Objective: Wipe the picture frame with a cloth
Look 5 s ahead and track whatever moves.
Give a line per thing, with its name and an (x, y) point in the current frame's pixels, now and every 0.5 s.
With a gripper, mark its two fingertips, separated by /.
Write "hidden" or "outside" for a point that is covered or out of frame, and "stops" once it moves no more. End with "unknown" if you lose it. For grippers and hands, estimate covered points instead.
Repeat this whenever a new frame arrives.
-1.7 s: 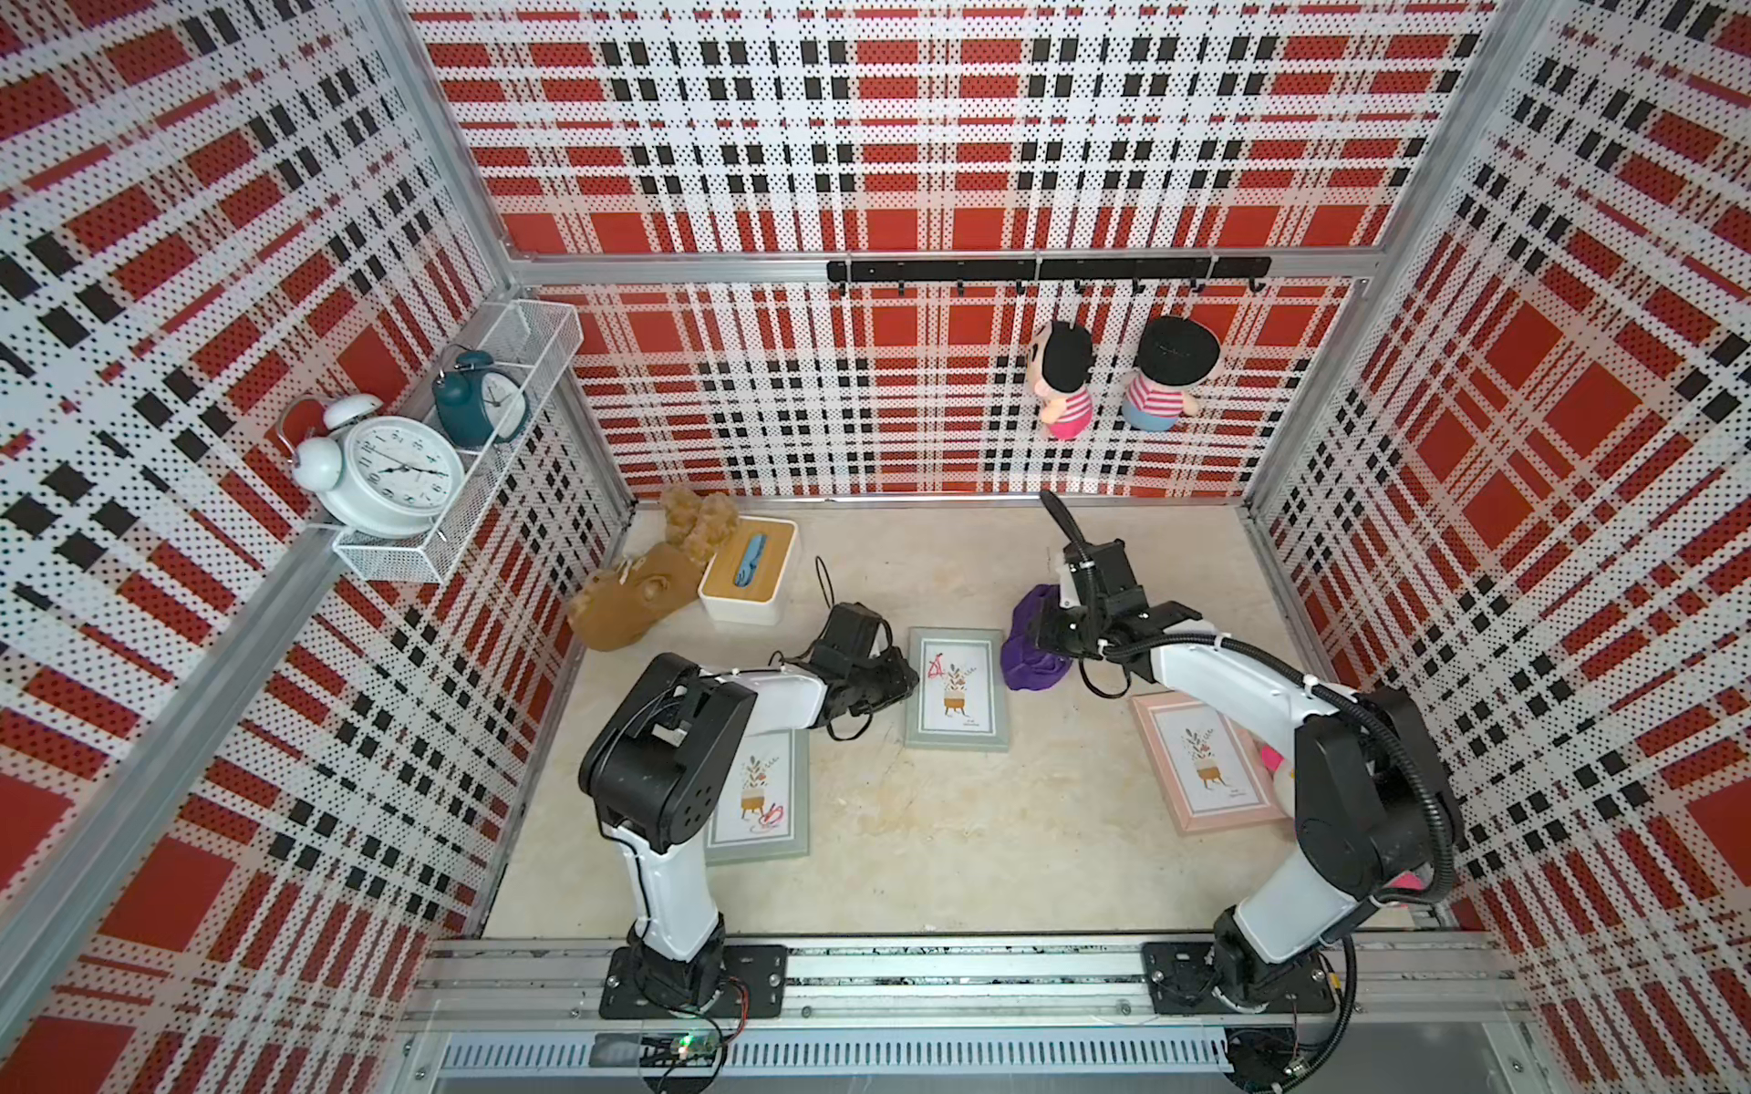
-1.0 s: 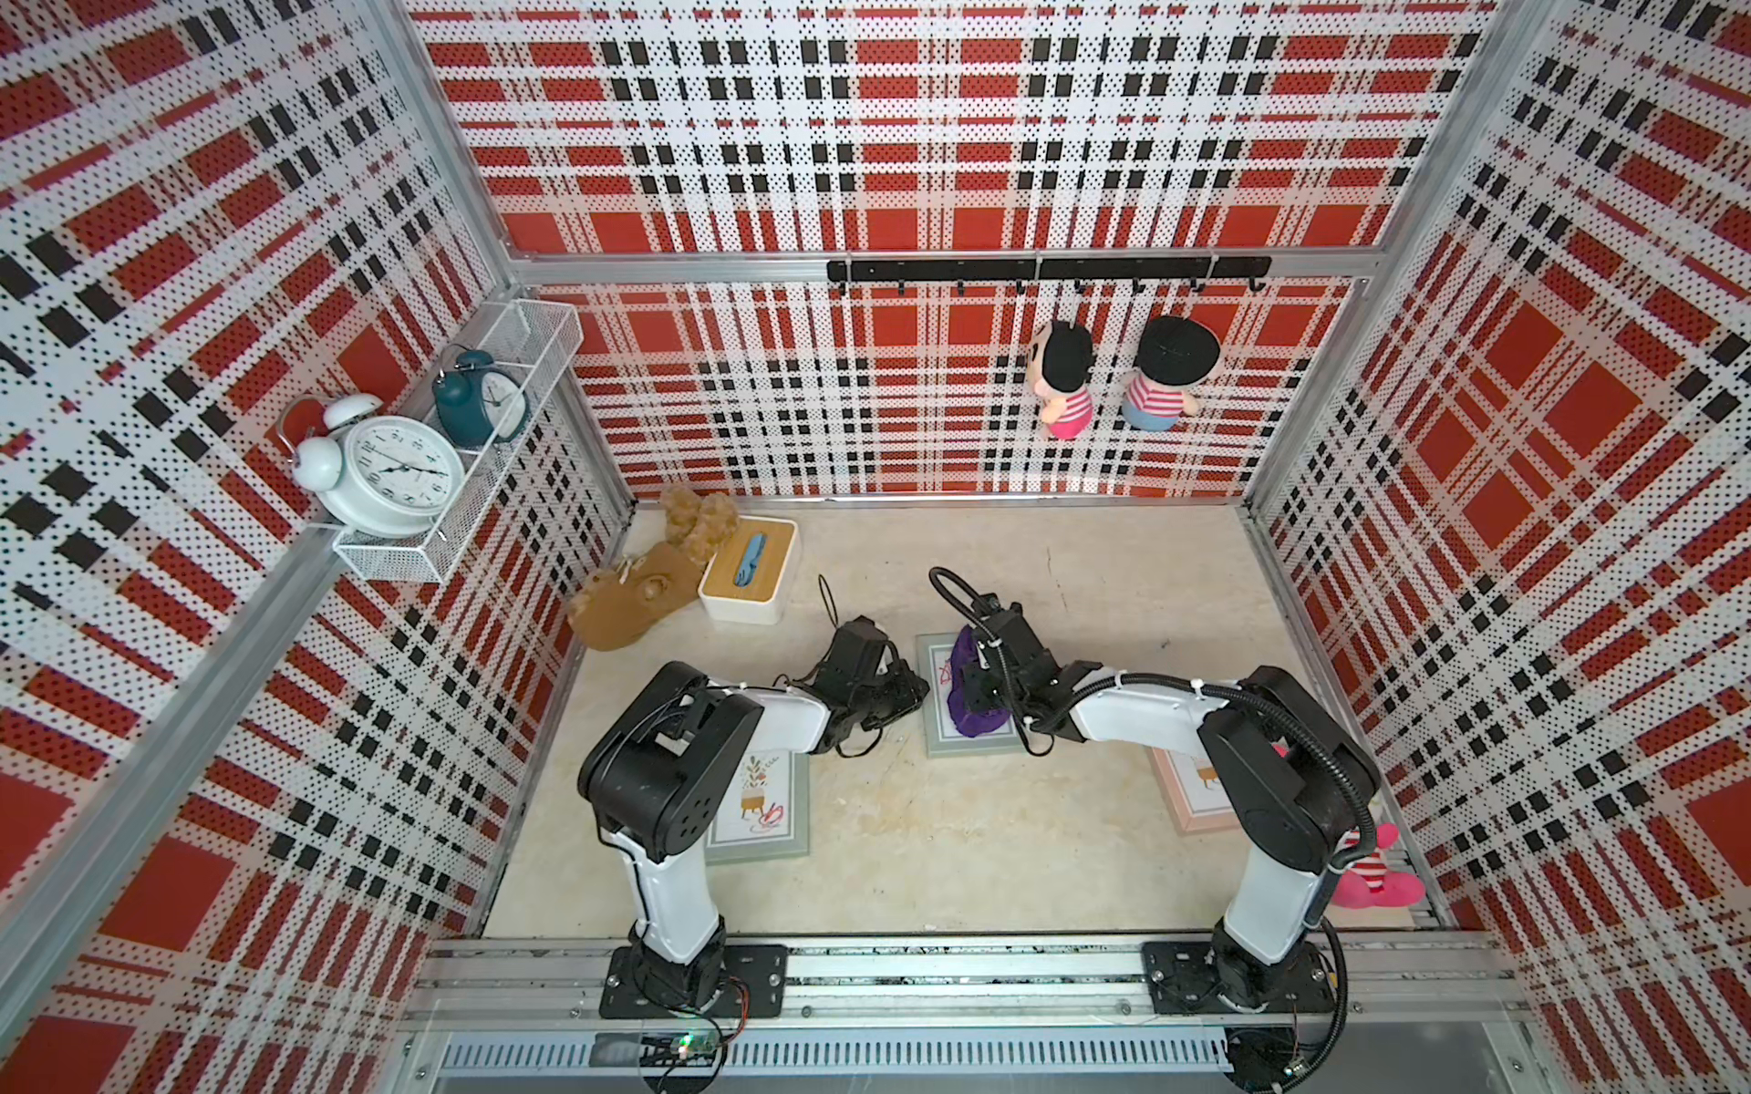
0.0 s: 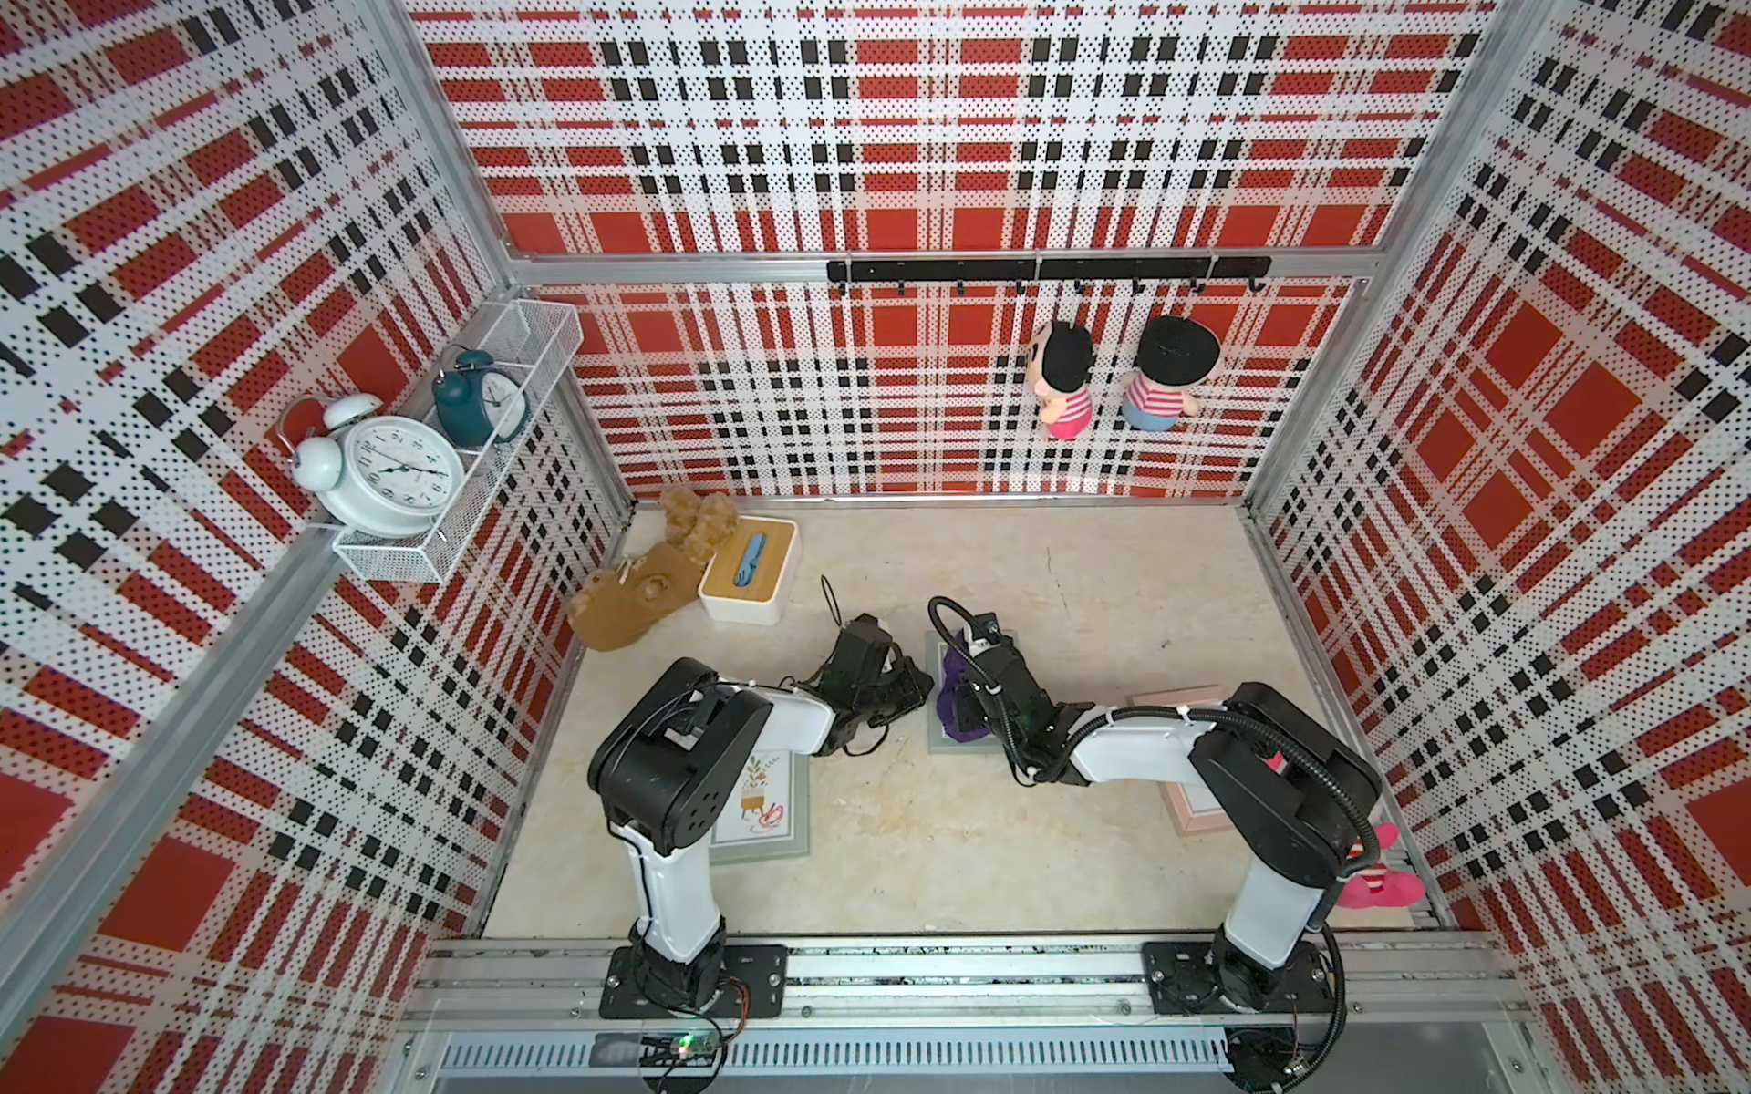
purple cloth: (966, 689) (975, 687) (983, 685) (990, 679) (987, 657) (990, 638) (1008, 653) (999, 688) stops
robot's right gripper: (958, 678)/(968, 676) (955, 662)/(965, 660) (974, 637)/(984, 634) (984, 663)/(994, 658) (976, 674)/(987, 670) (979, 619)/(989, 617) (993, 644)/(1002, 640) (986, 697)/(995, 692) (979, 666)/(989, 663) (972, 674)/(982, 671) (977, 685)/(986, 681)

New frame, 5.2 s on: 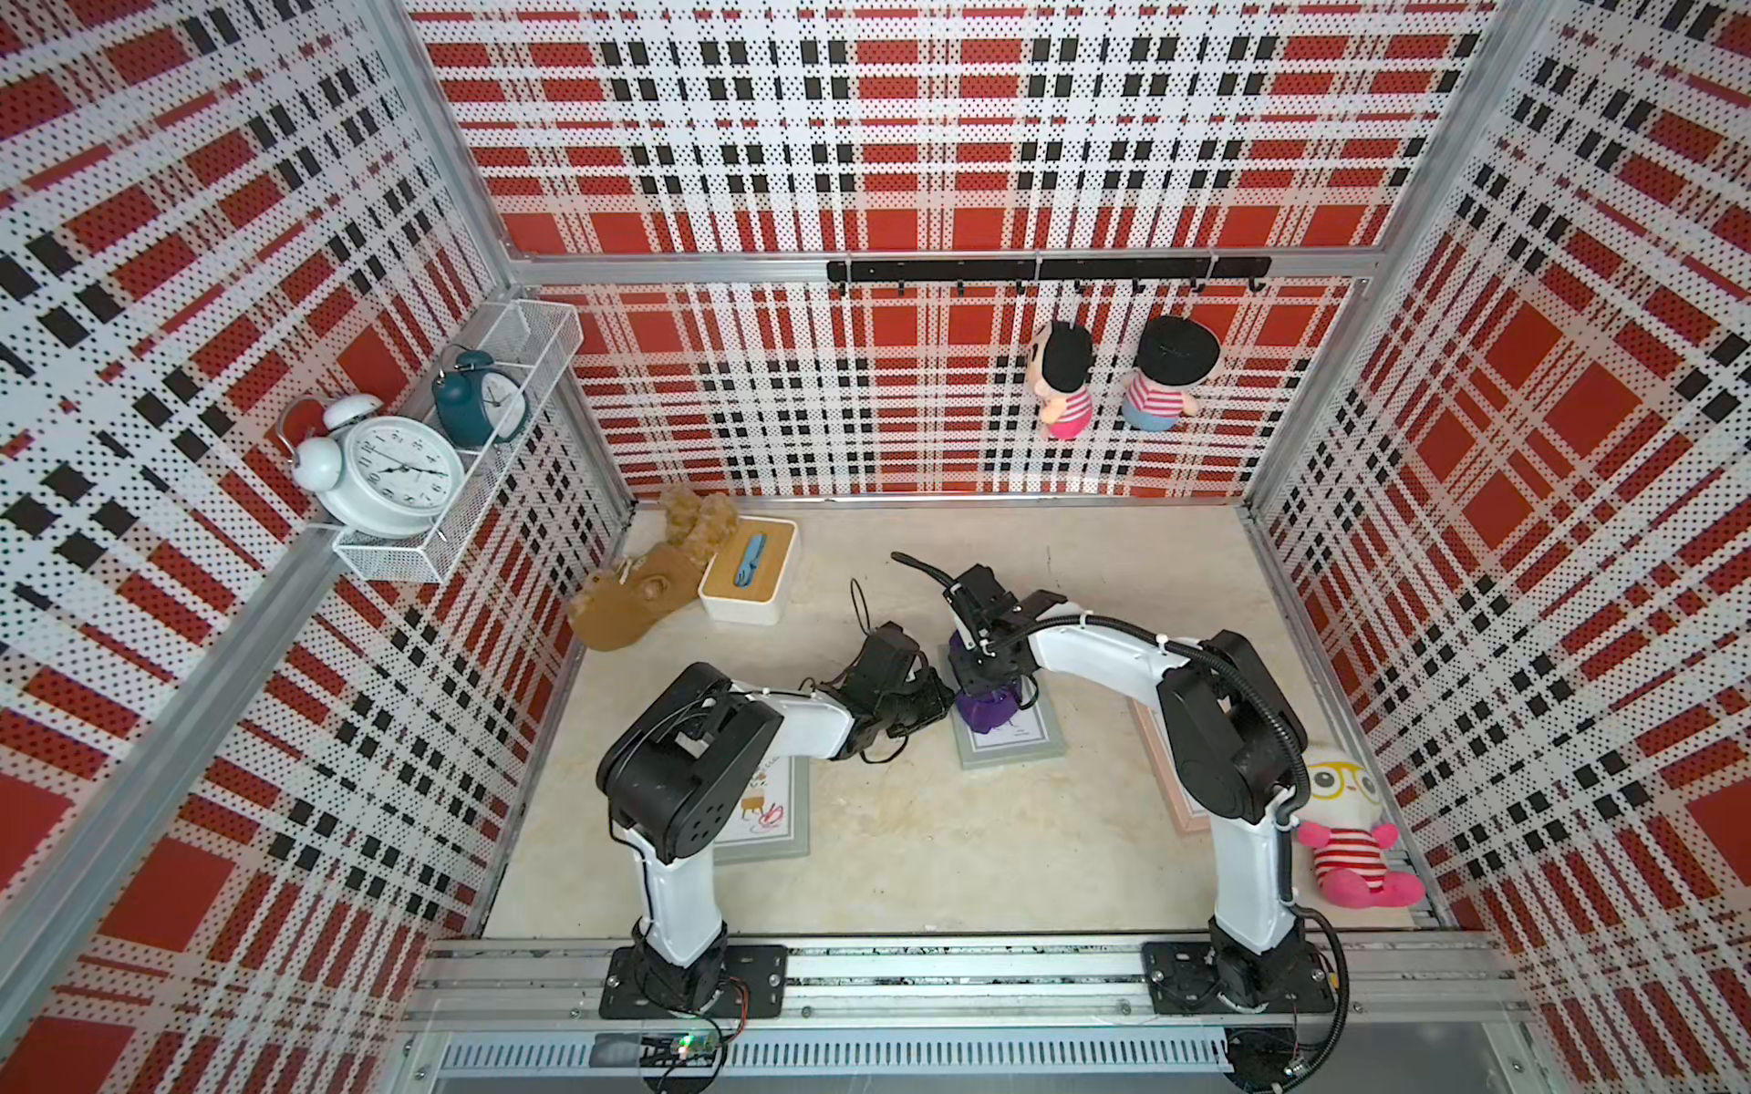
purple cloth: (988, 686) (984, 682) (985, 681) (980, 673) (1081, 662) (1076, 672) (1065, 664) (1043, 659) (1010, 657) (985, 658) (990, 666)
robot's right gripper: (972, 676)/(982, 672) (969, 695)/(979, 690) (967, 679)/(977, 675) (964, 658)/(974, 655) (1065, 646)/(1076, 644) (1049, 652)/(1081, 650) (1030, 645)/(1076, 644) (1037, 648)/(1056, 648) (978, 674)/(984, 673) (969, 654)/(975, 653) (969, 663)/(975, 662)

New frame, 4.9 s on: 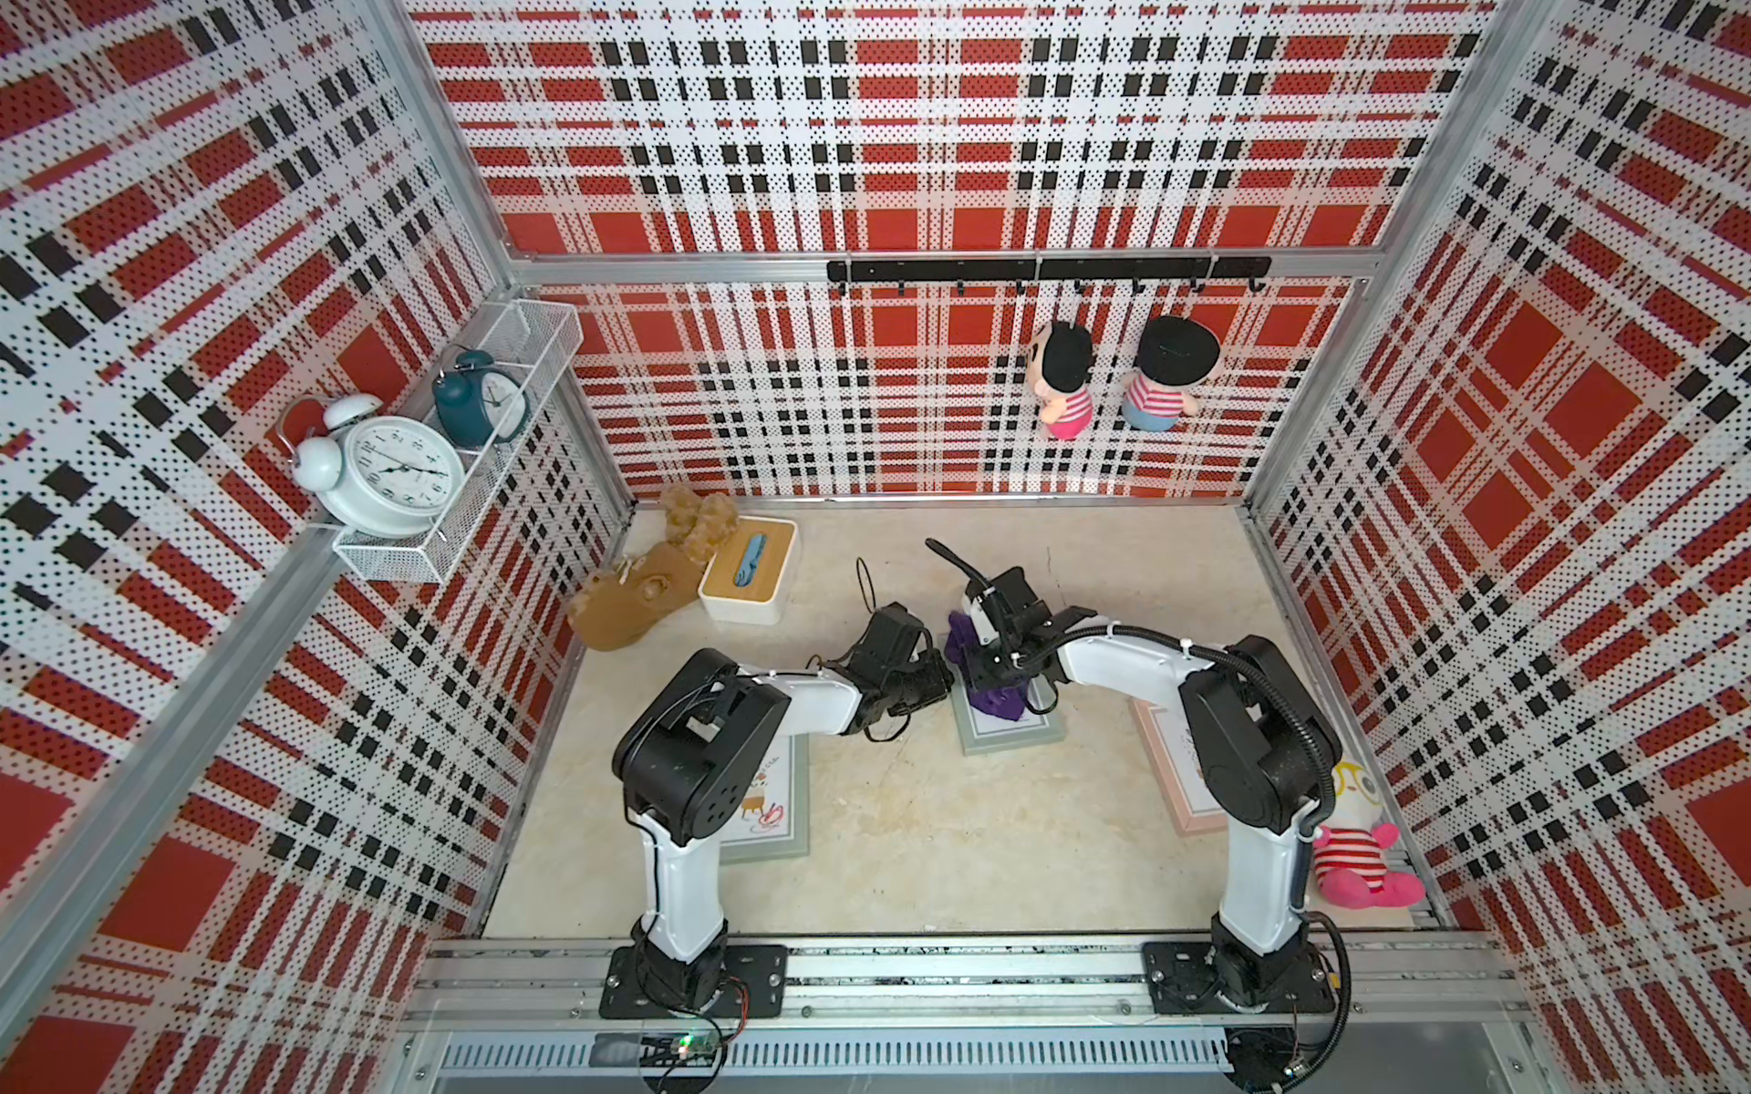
purple cloth: (988, 667) (996, 662) (1012, 673) (1004, 675) (1001, 675) (1014, 688) (1023, 683) stops

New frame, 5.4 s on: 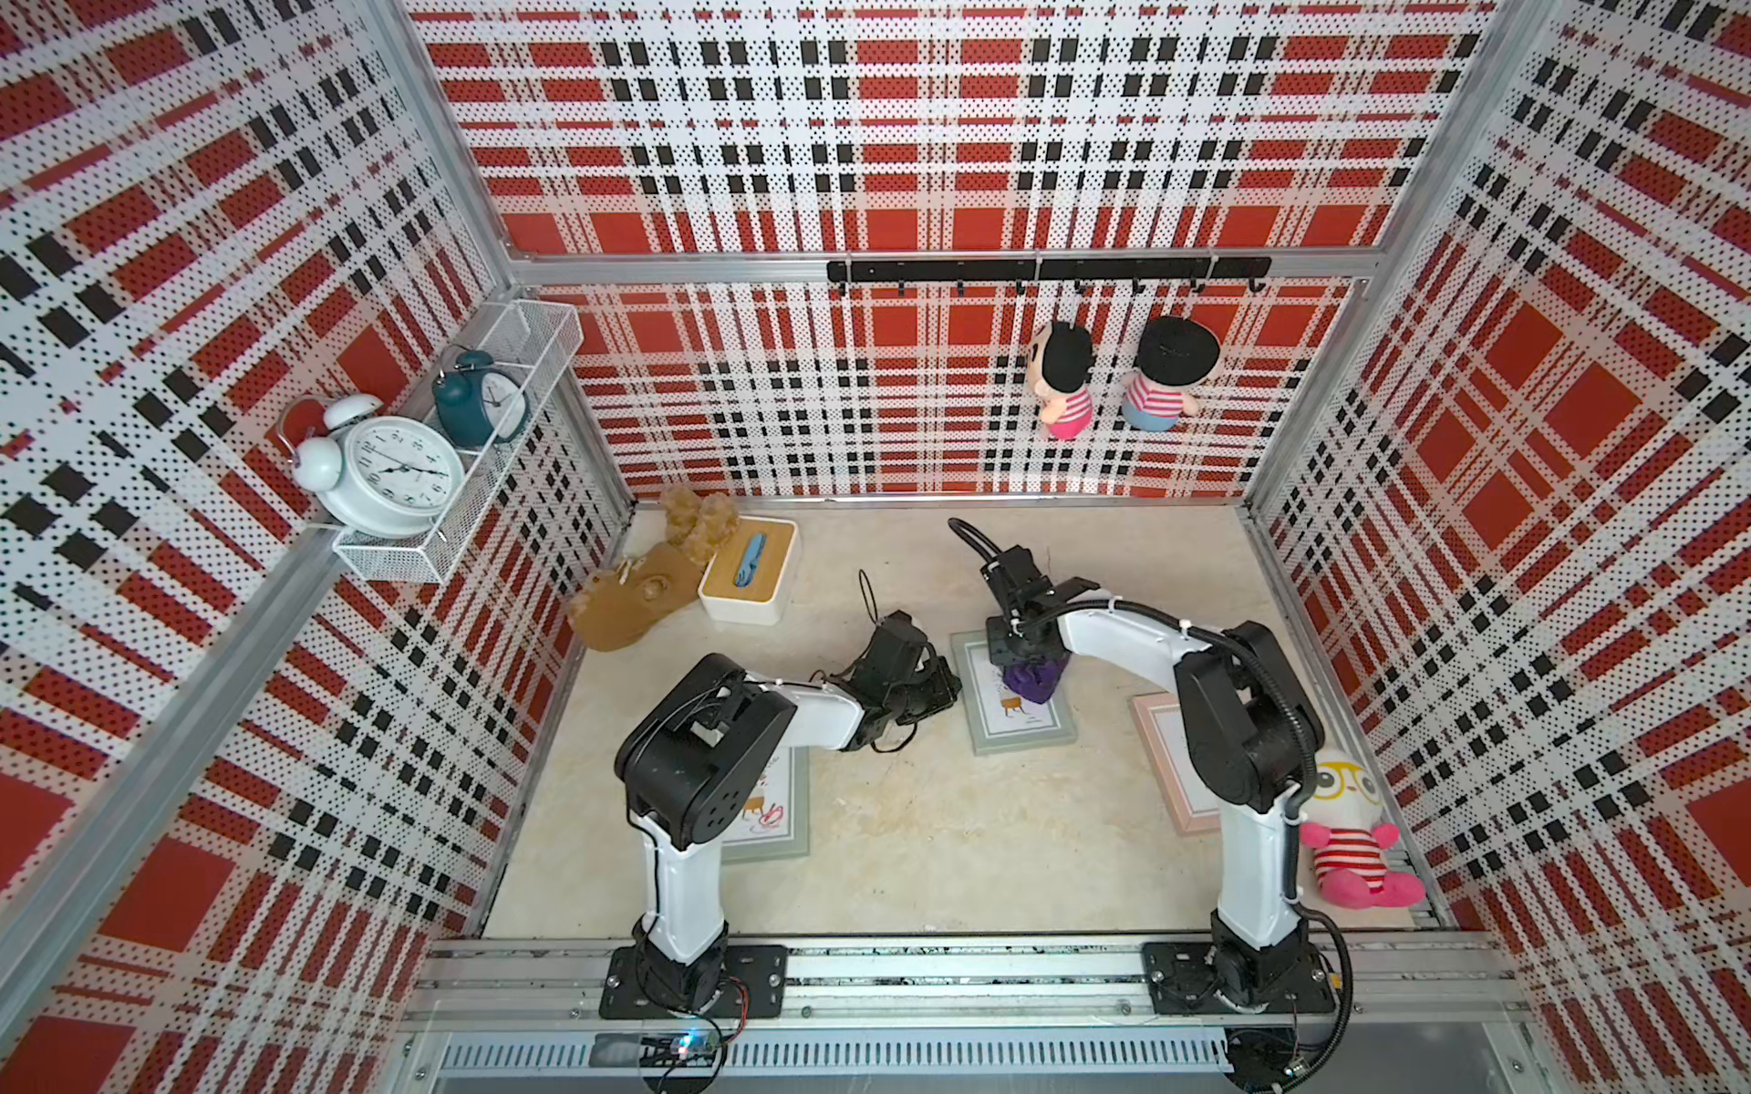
purple cloth: (1032, 667) (1039, 646) (1047, 624) (1025, 643) (995, 689) (985, 662) (982, 678) (1035, 624) (1081, 588) (1085, 600) (1052, 608)
grey-green picture frame: (1012, 689) (1001, 695) (991, 700) (986, 704) (990, 706) (993, 706) (996, 703) (1002, 698) (1018, 697) (1098, 750) (1130, 771)
robot's left gripper: (955, 688)/(959, 686) (951, 698)/(957, 695) (918, 692)/(941, 680) (922, 699)/(939, 691) (928, 695)/(938, 690) (933, 692)/(941, 688) (935, 690)/(942, 686) (938, 684)/(944, 681) (963, 680)/(972, 676) (1049, 737)/(1056, 734) (1029, 735)/(1061, 720)
robot's right gripper: (1012, 645)/(1019, 645) (1009, 662)/(1015, 661) (968, 662)/(974, 661) (1004, 632)/(1011, 632) (989, 707)/(995, 705) (981, 660)/(987, 659) (990, 700)/(996, 698) (1052, 583)/(1058, 584) (1089, 570)/(1097, 571) (1097, 584)/(1104, 585) (1066, 575)/(1073, 575)

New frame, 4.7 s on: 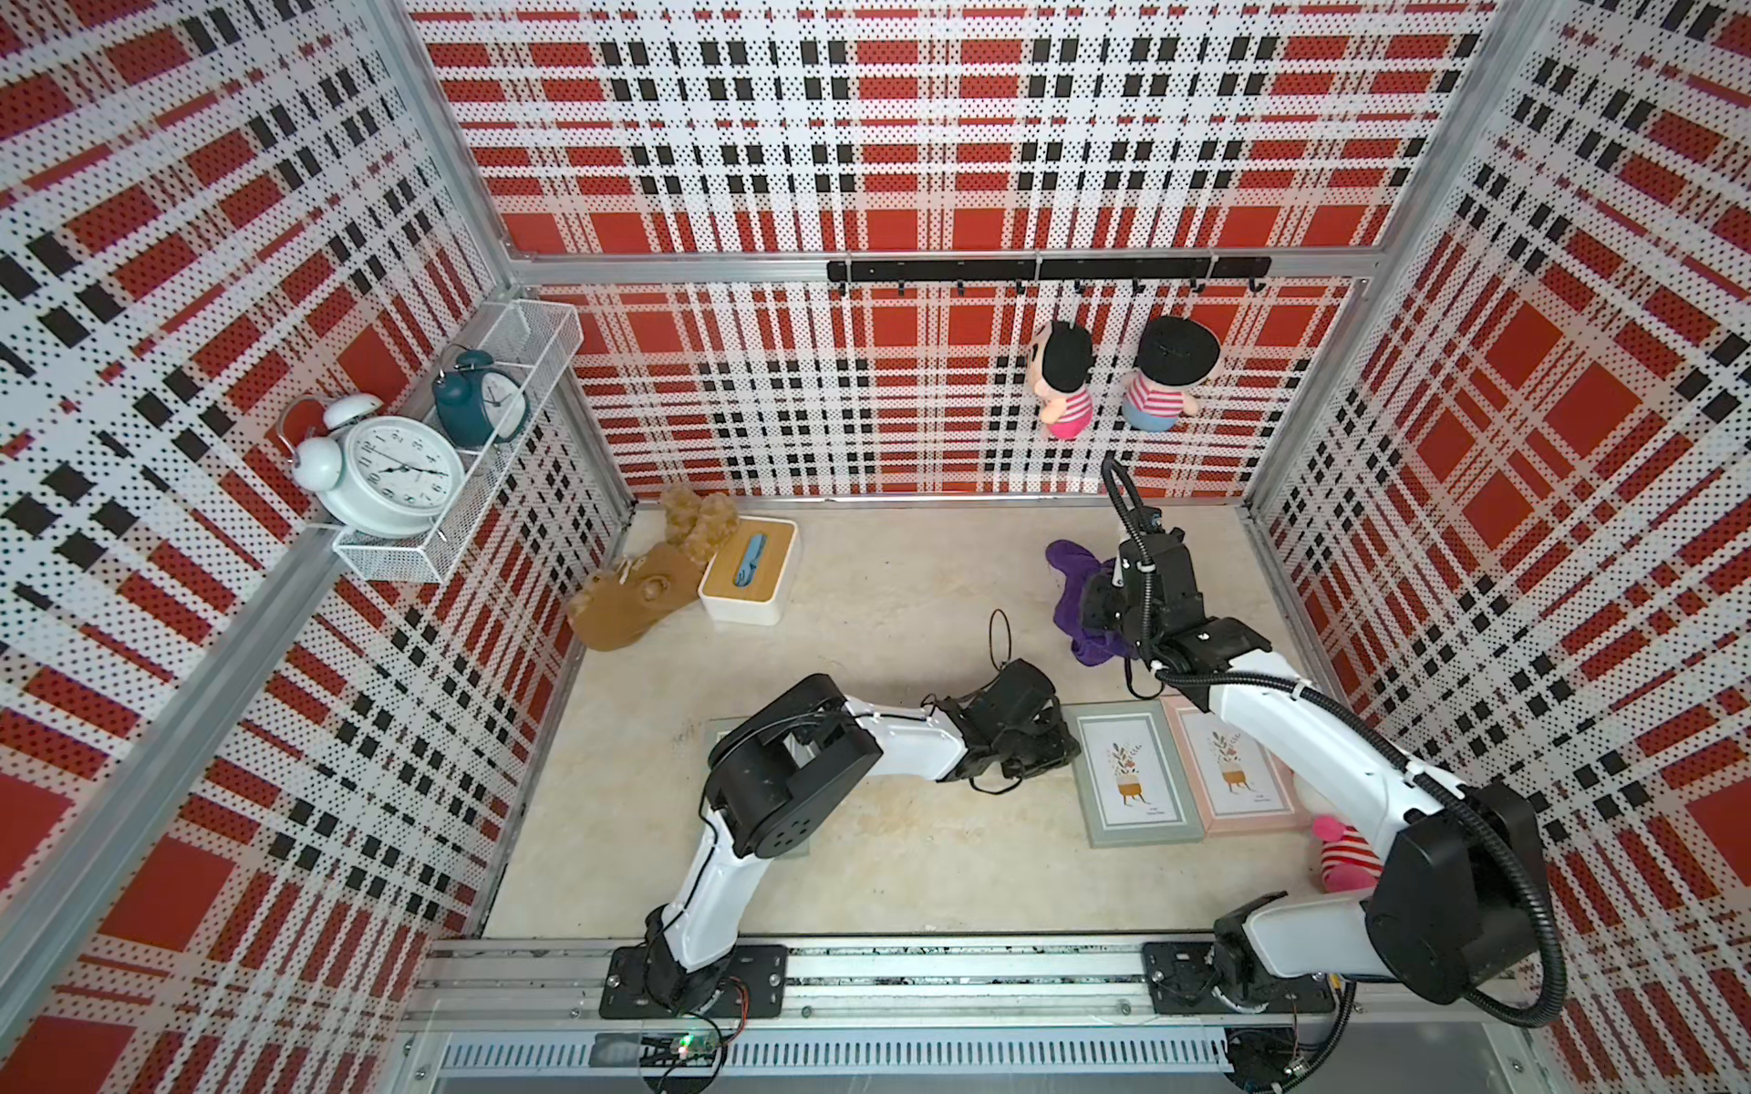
purple cloth: (1086, 604) (1029, 610) (938, 689) (939, 695) (944, 705) (961, 693) (986, 667) (989, 674) (978, 689) (974, 692) (963, 688)
grey-green picture frame: (752, 788) (752, 788) (752, 788) (792, 788) (857, 788) (895, 769) (914, 737) stops
robot's left gripper: (1070, 751)/(1082, 746) (950, 681)/(993, 655) (709, 718)/(756, 669) (696, 779)/(743, 725) (815, 780)/(860, 740) (857, 738)/(900, 703) (836, 702)/(881, 669) (846, 724)/(872, 707) (860, 735)/(878, 722) stops
robot's right gripper: (1095, 579)/(1102, 580) (1024, 587)/(1030, 587) (927, 687)/(932, 687) (915, 685)/(921, 685) (930, 724)/(935, 723) (944, 674)/(949, 674) (981, 651)/(986, 651) (980, 675)/(986, 675) (960, 699)/(965, 699) (962, 706)/(967, 705) (960, 715)/(966, 714)

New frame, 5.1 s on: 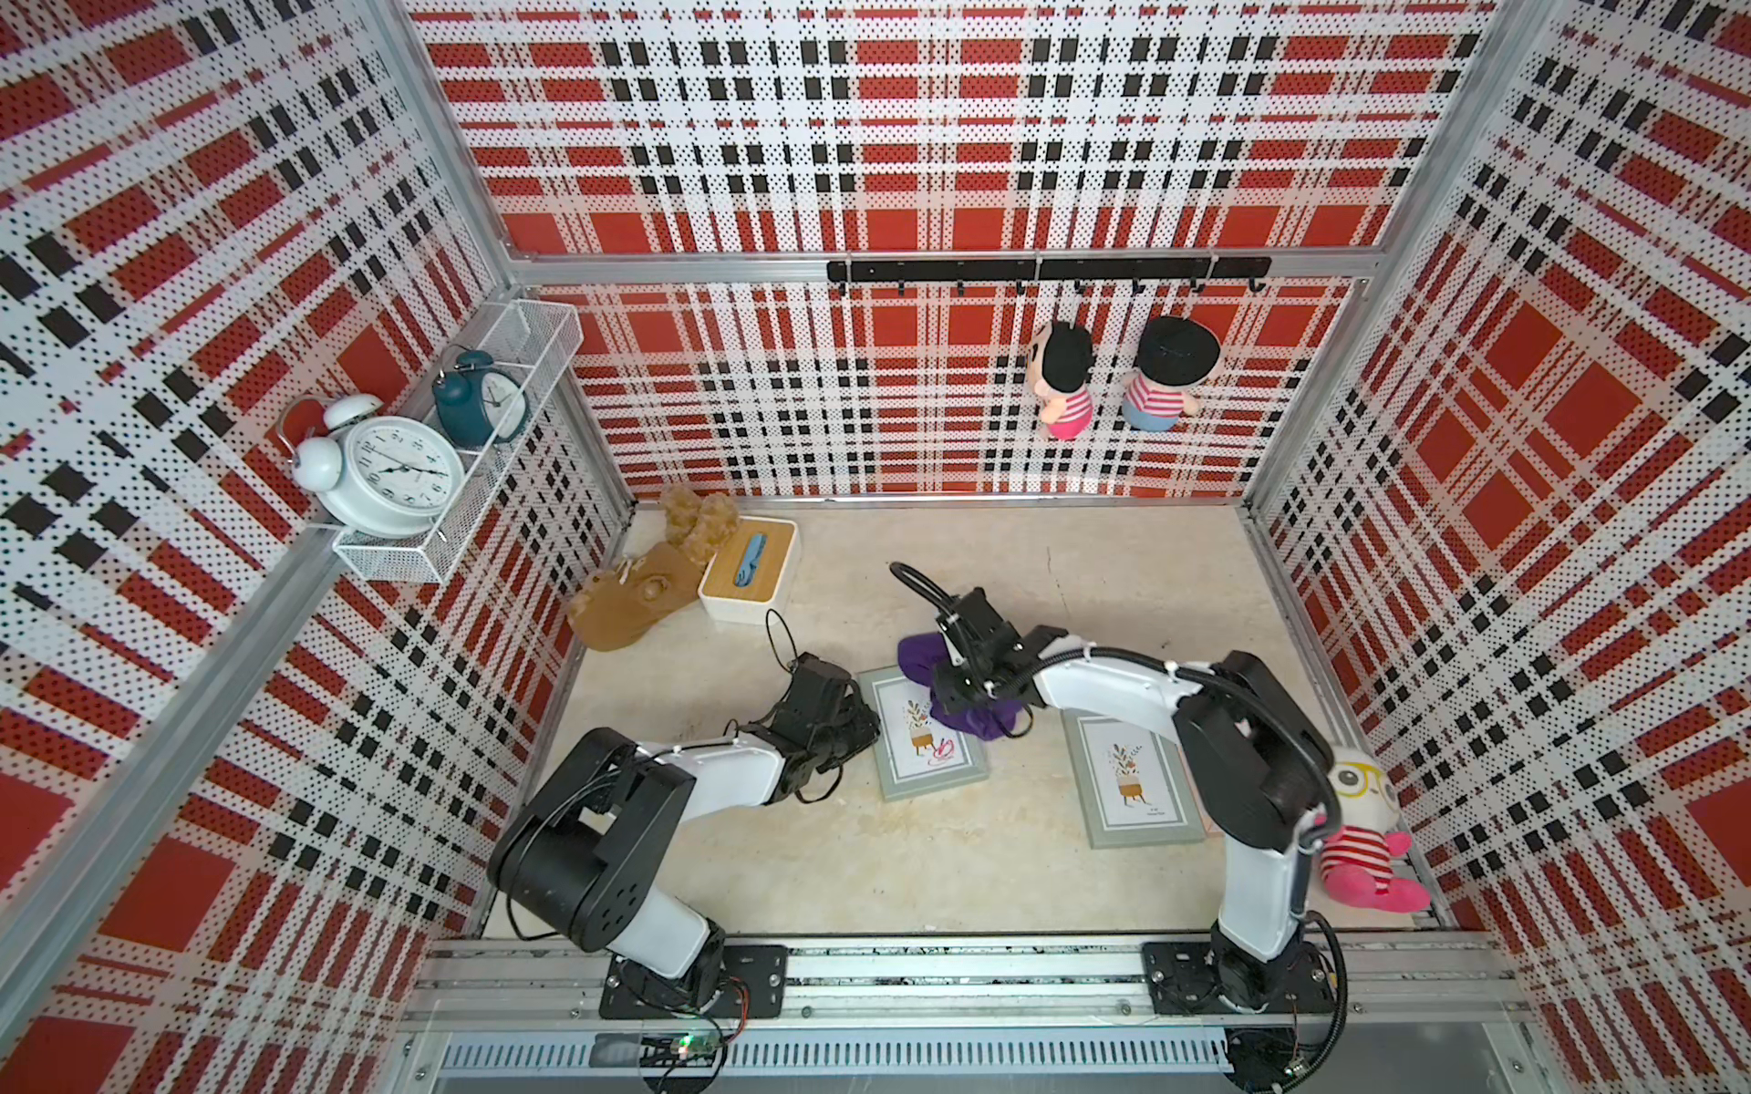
purple cloth: (960, 686) (958, 725) (964, 694) (974, 693) (965, 658) (975, 693) (997, 702) (1007, 728) (1015, 760) (997, 761) (977, 670)
grey-green picture frame: (922, 728) (930, 722) (930, 725) (930, 725) (931, 725) (933, 727) (926, 759) (920, 783) (914, 804) (910, 784) (919, 728)
robot's right gripper: (943, 690)/(949, 689) (954, 737)/(961, 735) (946, 673)/(952, 672) (972, 726)/(978, 726) (953, 667)/(959, 667) (966, 730)/(972, 729) (976, 675)/(982, 674) (997, 663)/(1004, 663) (1004, 750)/(1011, 749) (976, 772)/(982, 772) (960, 674)/(966, 674)

